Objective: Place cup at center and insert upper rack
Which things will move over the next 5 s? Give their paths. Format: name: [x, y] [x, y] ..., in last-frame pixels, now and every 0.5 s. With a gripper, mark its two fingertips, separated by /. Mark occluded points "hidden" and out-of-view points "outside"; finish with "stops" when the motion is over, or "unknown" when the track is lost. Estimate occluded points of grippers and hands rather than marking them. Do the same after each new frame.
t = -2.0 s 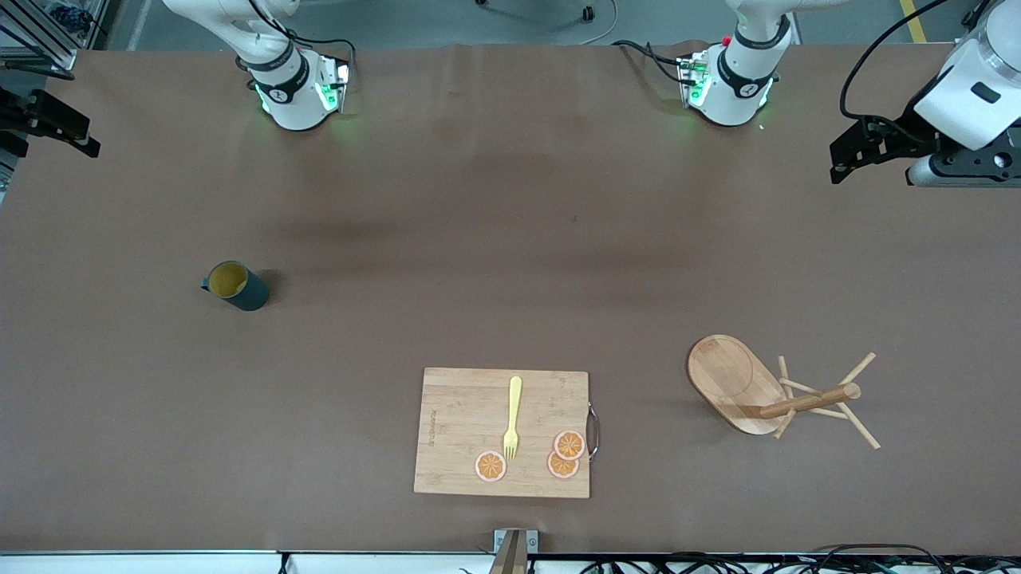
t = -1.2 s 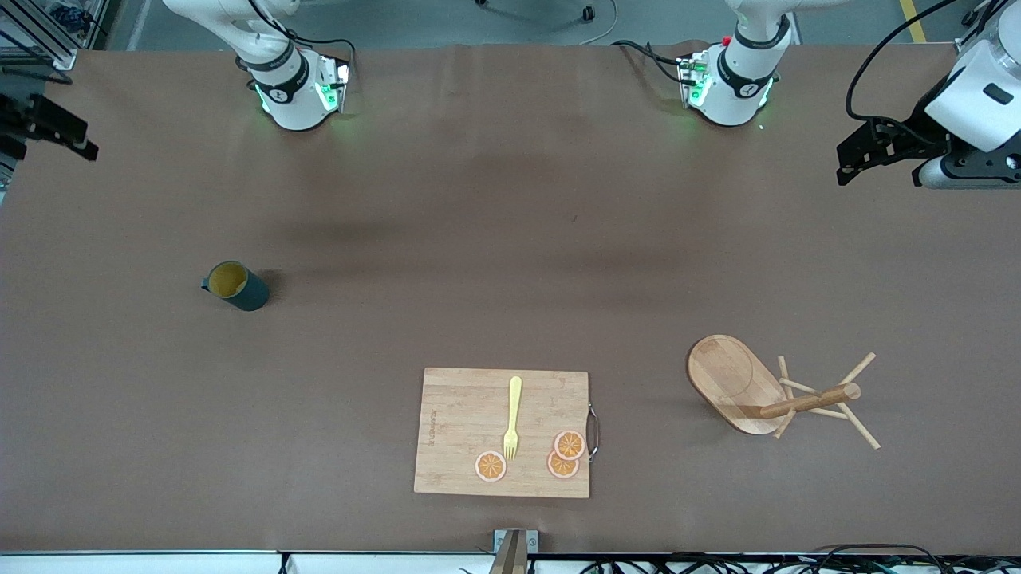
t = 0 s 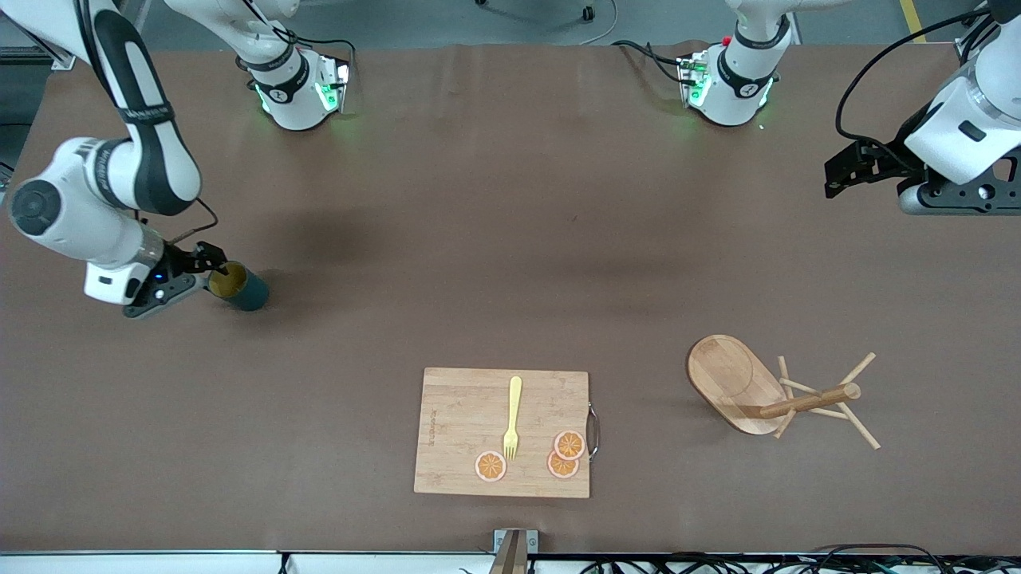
dark teal cup: [238, 285] [238, 285] [271, 272] [358, 260] [456, 248] [552, 236] stops
robot's left gripper: [830, 193]/[896, 193] [823, 194]/[890, 192] [822, 194]/[888, 192] [822, 194]/[888, 192] [819, 199]/[884, 197] [817, 202]/[881, 199] [762, 195]/[825, 186] [642, 165]/[699, 146] [568, 157]/[618, 134] [526, 173]/[566, 148] [515, 193]/[548, 170]
robot's right gripper: [180, 293]/[221, 271] [211, 295]/[238, 280] [242, 278]/[244, 277] [364, 237]/[366, 237] [491, 200]/[494, 201] [536, 223]/[537, 224] [528, 227]/[548, 236] [470, 223]/[517, 234] [288, 263]/[342, 261] [117, 280]/[175, 274] [60, 267]/[124, 264]

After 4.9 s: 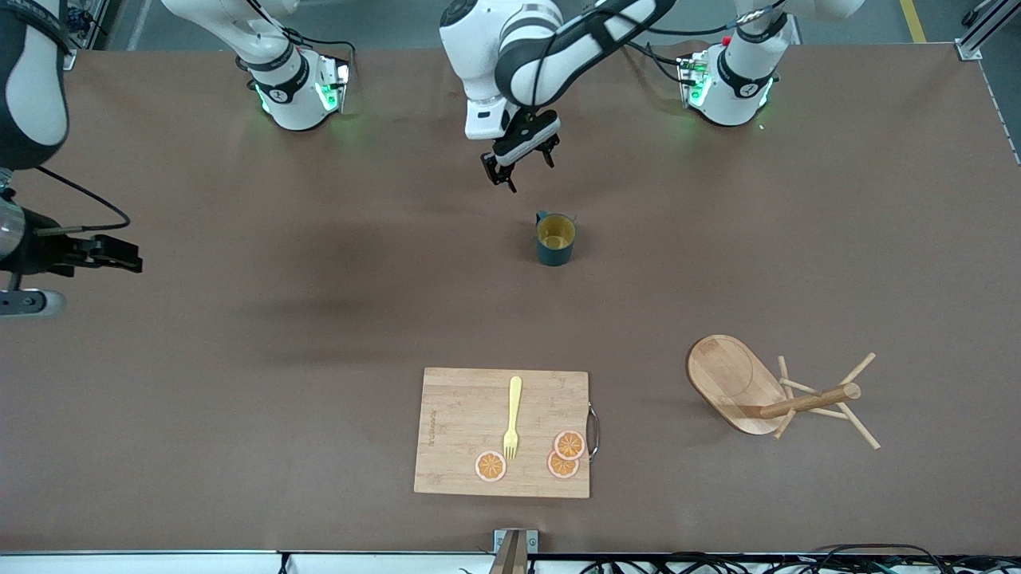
dark teal cup: [555, 239] [555, 239] [555, 239] [555, 239] [555, 239] [553, 242] [542, 245] [597, 267] [653, 289] [715, 315] [751, 338]
robot's left gripper: [514, 189]/[549, 166] [516, 199]/[549, 180] [526, 211]/[556, 196] [534, 223]/[557, 211] [537, 226]/[552, 219] [539, 229]/[547, 225] [517, 233]/[524, 227] [550, 240]/[557, 232] [636, 274]/[641, 264] [724, 307]/[727, 296] [757, 332]/[758, 320]
robot's right gripper: [72, 269]/[135, 266] [56, 258]/[118, 257] [54, 231]/[117, 229] [48, 191]/[113, 190] [24, 167]/[92, 168] [20, 168]/[88, 169] [20, 172]/[88, 172] [23, 169]/[90, 169] [29, 166]/[97, 165] [27, 162]/[95, 161] [19, 149]/[87, 149]

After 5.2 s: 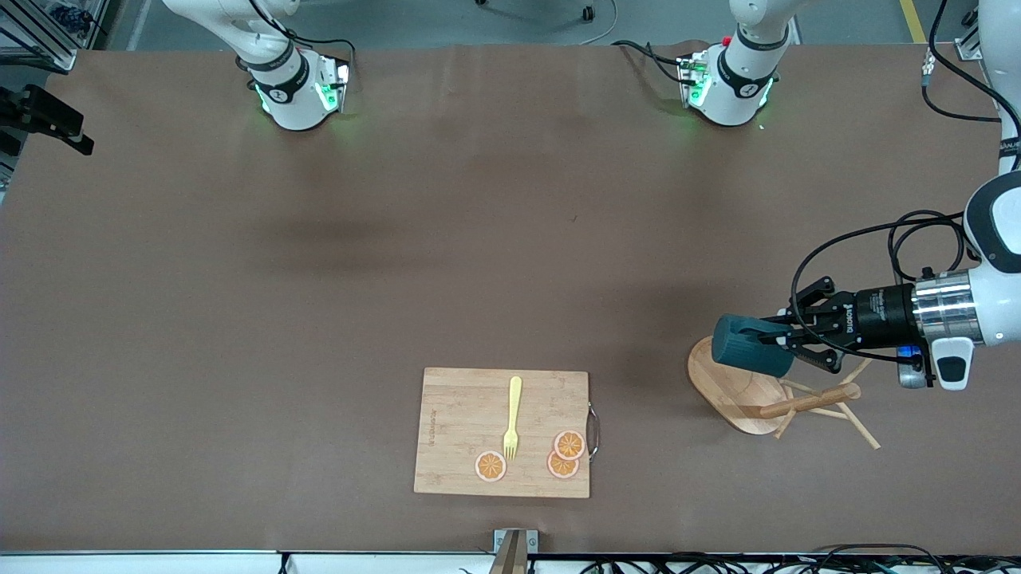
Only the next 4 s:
dark teal cup: [753, 346] [763, 363] [780, 377] [785, 382] stops
robot's left gripper: [762, 339]/[762, 327] [775, 356]/[774, 344] [797, 369]/[795, 358] [802, 375]/[799, 363] [829, 395]/[815, 347] [848, 334]/[854, 291] [829, 252]/[883, 235] [834, 195]/[896, 188] [825, 176]/[891, 169]

